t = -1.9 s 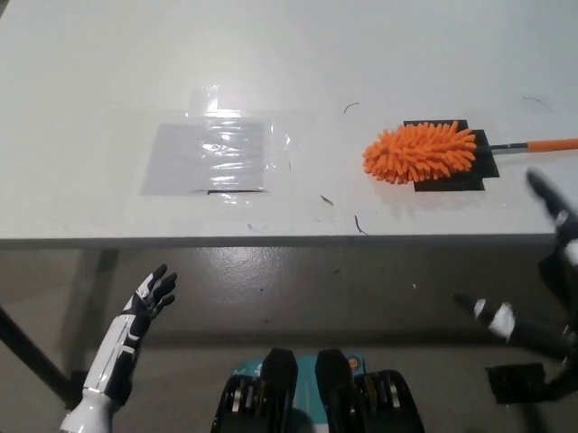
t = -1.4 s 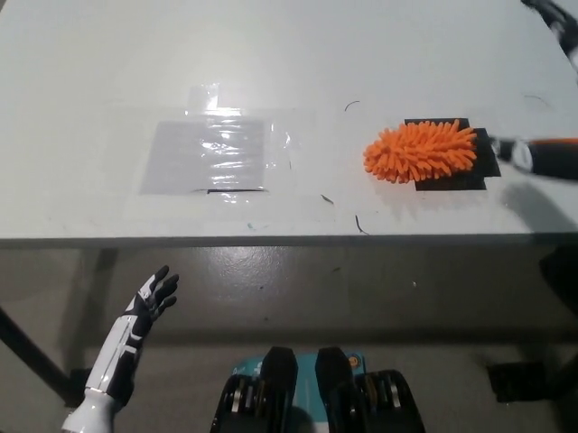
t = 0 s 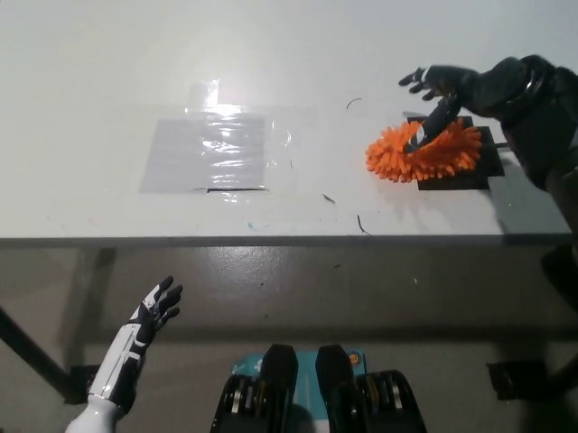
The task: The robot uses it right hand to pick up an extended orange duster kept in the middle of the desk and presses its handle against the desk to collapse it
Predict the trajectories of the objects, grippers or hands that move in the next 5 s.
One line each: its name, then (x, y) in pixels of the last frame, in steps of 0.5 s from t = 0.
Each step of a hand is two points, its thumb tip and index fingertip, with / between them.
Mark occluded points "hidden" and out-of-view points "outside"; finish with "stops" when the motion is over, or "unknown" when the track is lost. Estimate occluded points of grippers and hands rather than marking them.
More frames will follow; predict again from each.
orange duster: (461, 151) (461, 151) (462, 147) (467, 128) (473, 86) hidden (490, 4) (452, 8) (443, 37) (449, 44) (455, 23)
left hand: (158, 287)/(171, 278) (161, 284)/(173, 275) (164, 279)/(177, 270) (165, 276)/(178, 267) (165, 271)/(178, 262) (165, 273)/(177, 264) (162, 283)/(175, 274) stops
right hand: (406, 150)/(400, 83) (422, 183)/(408, 116) (443, 179)/(430, 120) (450, 153)/(448, 107) (453, 115)/(457, 62) outside outside outside (439, 4)/(486, 4) (428, 4)/(487, 1) (424, 1)/(495, 0)

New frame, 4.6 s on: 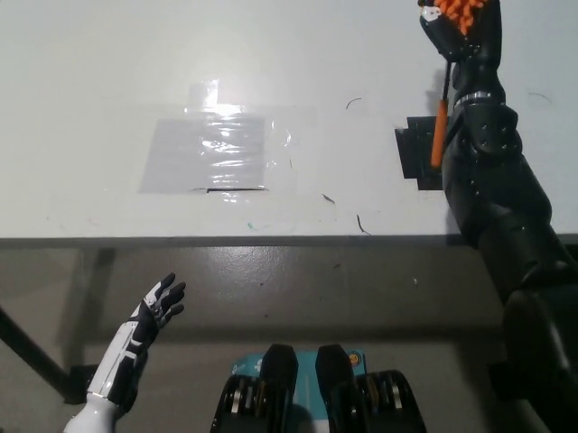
orange duster: (450, 43) (457, 16) (461, 23) (461, 83) (450, 85) (456, 83) hidden (424, 91) (424, 120) (424, 140) (424, 140)
right hand: (424, 5)/(488, 0) (424, 0)/(498, 0) (430, 7)/(496, 1) (431, 89)/(488, 90) (424, 99)/(480, 97) (429, 96)/(485, 90) outside (430, 124)/(431, 71) (427, 151)/(429, 97) (417, 156)/(420, 99) (411, 87)/(431, 36)

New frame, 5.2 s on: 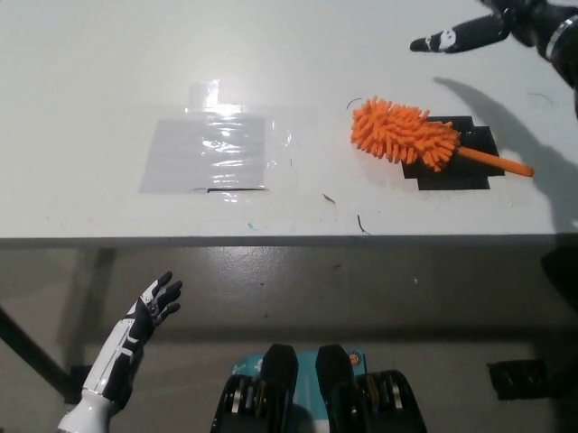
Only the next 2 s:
left hand: (157, 281)/(170, 272) (159, 286)/(172, 277) (165, 263)/(178, 254) (172, 236)/(186, 227) (174, 230)/(189, 221)
right hand: (411, 46)/(443, 0) (423, 122)/(435, 20) (392, 295)/(419, 191) (399, 346)/(441, 239) (417, 341)/(471, 247)

